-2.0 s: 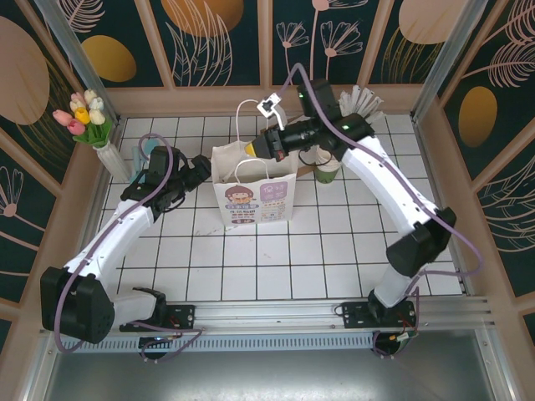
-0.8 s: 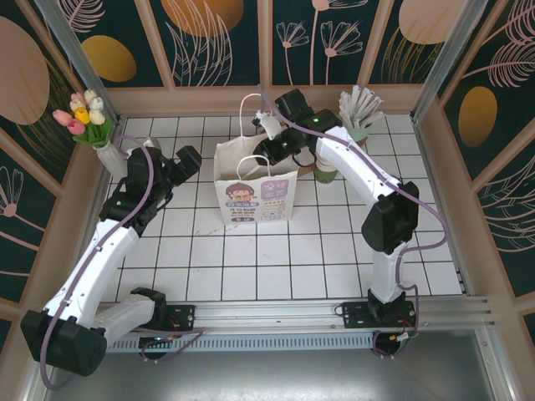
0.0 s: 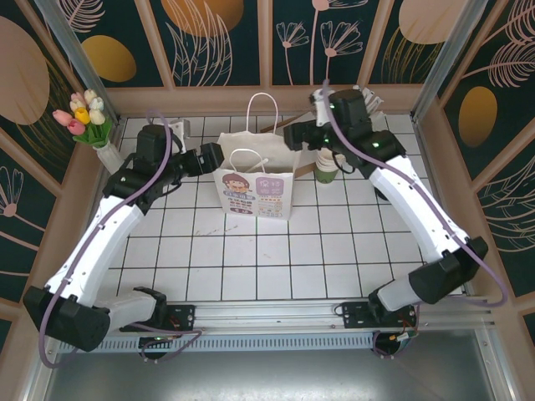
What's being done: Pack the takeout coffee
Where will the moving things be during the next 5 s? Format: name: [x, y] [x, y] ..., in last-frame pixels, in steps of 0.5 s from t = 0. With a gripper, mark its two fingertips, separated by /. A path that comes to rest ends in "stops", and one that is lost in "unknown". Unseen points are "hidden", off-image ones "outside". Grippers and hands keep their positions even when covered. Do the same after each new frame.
printed white paper bag: [256, 170] [256, 170] [243, 168] [227, 173] [219, 176] [219, 176] [222, 175] stops
robot's left gripper: [194, 158]/[219, 152] [205, 145]/[222, 144] [208, 143]/[209, 143] [190, 151]/[190, 151] [176, 155]/[177, 155] [183, 155]/[183, 155] [190, 155]/[190, 155] stops
robot's right gripper: [289, 132]/[320, 125] [308, 126]/[338, 128] [286, 125]/[315, 131] [267, 120]/[292, 126] [274, 138]/[297, 141] [277, 146]/[296, 145] [282, 148]/[289, 148] [275, 148]/[288, 147] [272, 150]/[287, 148] [271, 151]/[286, 149] [281, 148]/[284, 148]

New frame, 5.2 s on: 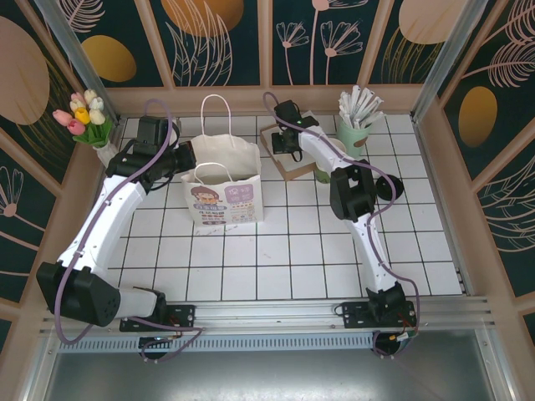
printed white paper bag: [223, 175] [223, 175] [223, 175] [228, 175] [234, 175] stops
white paper napkin: [298, 144] [297, 143] [296, 143] [294, 142] [294, 139] [295, 127] [292, 94] [279, 75] [270, 79] [265, 92] [260, 106]
robot's left gripper: [190, 157]/[191, 157] [191, 157]/[192, 157] [192, 157]/[193, 157] [201, 159]/[201, 159] [202, 159]/[202, 158] [183, 137]/[209, 131] [198, 110]/[225, 118] [228, 78]/[253, 95] [241, 73]/[246, 75] [244, 70]/[244, 70] [251, 81]/[251, 81]
robot's right gripper: [282, 148]/[283, 147] [281, 149]/[302, 149] [290, 157]/[295, 156] [292, 150]/[293, 150] [297, 120]/[297, 120] [301, 101]/[301, 101] [307, 76]/[307, 76] [291, 41]/[291, 41] [281, 52]/[281, 52] [277, 91]/[301, 80] [306, 107]/[339, 84]

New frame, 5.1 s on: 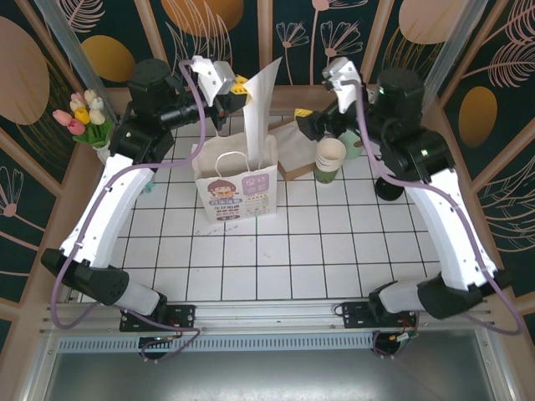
white paper napkin: [259, 109] [264, 136] [272, 140] [270, 129] [258, 126] [252, 143] [237, 148] [228, 152] [228, 156] [229, 168] [238, 172]
robot's left gripper: [251, 86]/[252, 86] [256, 109]/[256, 110] [256, 115]/[256, 115] [170, 73]/[210, 90] [139, 130]/[174, 115] [149, 158]/[178, 140] [151, 173]/[178, 154] [156, 173]/[182, 155] [157, 172]/[184, 154] [155, 172]/[181, 153] [144, 171]/[170, 151]
robot's right gripper: [299, 111]/[329, 82] [271, 128]/[278, 85] [269, 127]/[269, 115] [290, 91]/[290, 90] [255, 113]/[255, 112] [245, 138]/[245, 138] [235, 147]/[235, 147] [223, 153]/[223, 153] [227, 158]/[230, 156] [228, 168]/[235, 159] [235, 166]/[237, 163]

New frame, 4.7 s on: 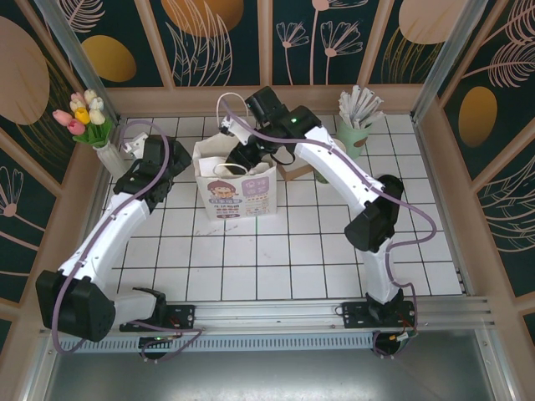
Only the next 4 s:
printed white paper bag: [237, 171] [237, 173] [240, 171] [246, 169] [250, 169] stops
white paper napkin: [231, 170] [242, 174] [254, 167] [259, 162] [264, 160] stops
robot's left gripper: [150, 172]/[176, 153] [151, 172]/[177, 153] [169, 178]/[193, 160] [185, 178]/[207, 159] [149, 171]/[172, 149] [120, 198]/[149, 184] [135, 187]/[164, 179] stops
robot's right gripper: [228, 167]/[236, 155] [234, 171]/[236, 168] [237, 155]/[248, 143] [328, 120]/[363, 119] [399, 177]/[427, 194] [378, 188]/[401, 202] [358, 175]/[386, 180] [367, 181]/[395, 188] [359, 181]/[387, 183]

